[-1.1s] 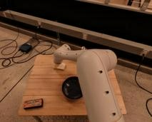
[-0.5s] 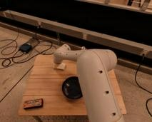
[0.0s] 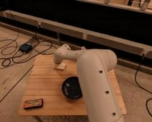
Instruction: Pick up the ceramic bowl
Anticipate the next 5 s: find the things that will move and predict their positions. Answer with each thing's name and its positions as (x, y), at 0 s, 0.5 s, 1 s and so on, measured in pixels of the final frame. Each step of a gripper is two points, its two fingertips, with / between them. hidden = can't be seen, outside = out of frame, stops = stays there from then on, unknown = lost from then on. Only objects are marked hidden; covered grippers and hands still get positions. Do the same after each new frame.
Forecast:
robot's right gripper: (54, 69)/(54, 60) (54, 69)/(54, 60) (54, 69)/(54, 60) (55, 70)/(55, 61) (57, 71)/(56, 62) (63, 74)/(63, 65) (69, 80)/(69, 70) (71, 83)/(71, 74) (71, 82)/(71, 73) (71, 81)/(70, 73) (70, 81)/(68, 73)

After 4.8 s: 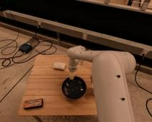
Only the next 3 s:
black ceramic bowl: (74, 88) (74, 85) (73, 84) (72, 84) (73, 83) (73, 81) (72, 79)
robot's right gripper: (71, 81)/(69, 73) (69, 81)/(68, 74) (70, 77)/(70, 76) (70, 76)/(69, 75) (70, 75)/(70, 75) (70, 72)/(70, 72) (69, 71)/(68, 70)

